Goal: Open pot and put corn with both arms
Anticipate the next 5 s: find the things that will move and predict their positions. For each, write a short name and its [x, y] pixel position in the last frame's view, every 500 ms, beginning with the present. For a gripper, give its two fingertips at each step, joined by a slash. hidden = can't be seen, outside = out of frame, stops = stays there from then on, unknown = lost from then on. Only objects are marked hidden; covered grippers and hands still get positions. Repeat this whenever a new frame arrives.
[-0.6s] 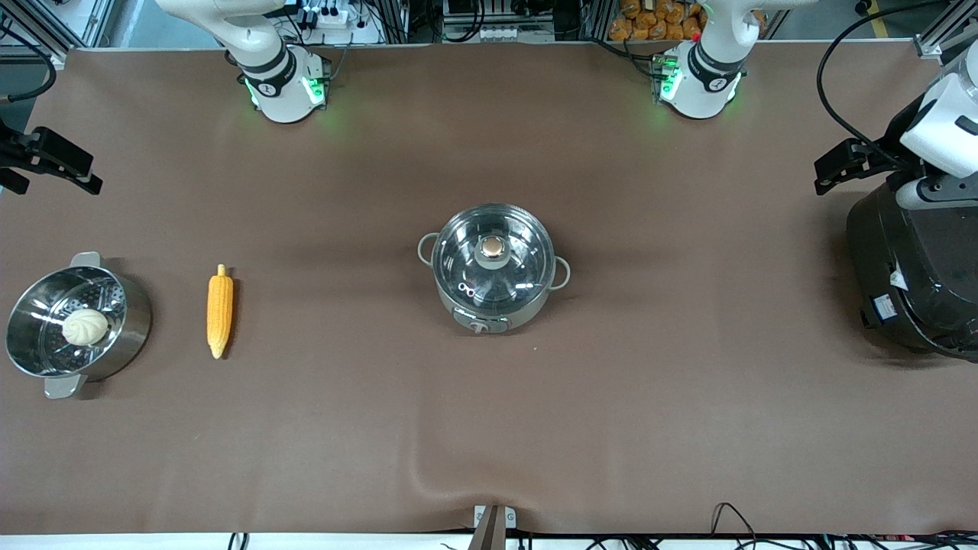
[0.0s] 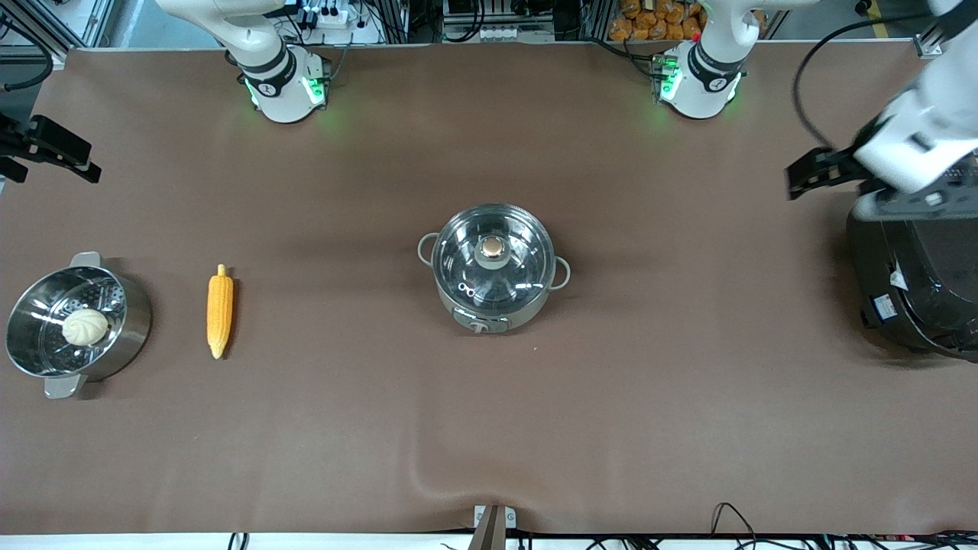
yellow corn cob: [220, 312] [220, 312] [220, 312] [220, 312] [220, 312] [220, 312] [220, 312] [220, 314] [221, 315] [261, 305] [419, 298]
glass pot lid with knob: [494, 257] [494, 257] [494, 257] [494, 257] [494, 257] [494, 257] [494, 257] [507, 257] [588, 259] [717, 275] [752, 285]
robot's left gripper: [796, 195]/[861, 193] [600, 233]/[655, 225] [480, 247]/[526, 235] [471, 251]/[515, 239] [474, 255]/[512, 244] [476, 256]/[507, 248] [479, 257]/[502, 250] [479, 255]/[503, 249] [579, 249]/[609, 243] [715, 272]/[746, 270] [764, 291]/[790, 289]
robot's right gripper: [26, 178]/[94, 178] [25, 175]/[93, 175] [41, 183]/[107, 183] [78, 213]/[135, 215] [121, 260]/[169, 264] [161, 279]/[203, 283] [187, 300]/[227, 300] [200, 305]/[236, 303] [207, 307]/[225, 306] [246, 298]/[266, 297] [418, 288]/[435, 290]

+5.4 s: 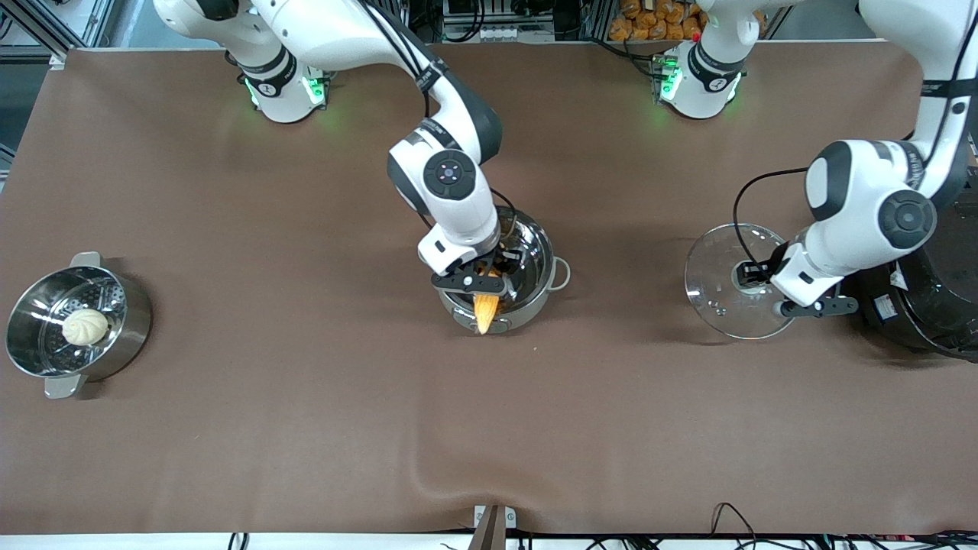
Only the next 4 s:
yellow corn cob: [487, 287] [487, 275] [487, 266] stops
glass pot lid with knob: [743, 281] [729, 283] [720, 285] stops
robot's left gripper: [743, 282]/[766, 280] [727, 282]/[748, 280] [719, 285]/[739, 283] [738, 292]/[782, 289] [803, 253]/[861, 249] [816, 221]/[880, 218] [817, 220]/[882, 216] [822, 204]/[888, 201] [818, 204]/[884, 202]
robot's right gripper: [482, 274]/[499, 275] [482, 261]/[498, 263] [468, 257]/[500, 262] [400, 255]/[447, 268] [200, 256]/[254, 271] [77, 197]/[137, 205] [64, 173]/[126, 178] [53, 182]/[114, 186] [47, 187]/[109, 187]

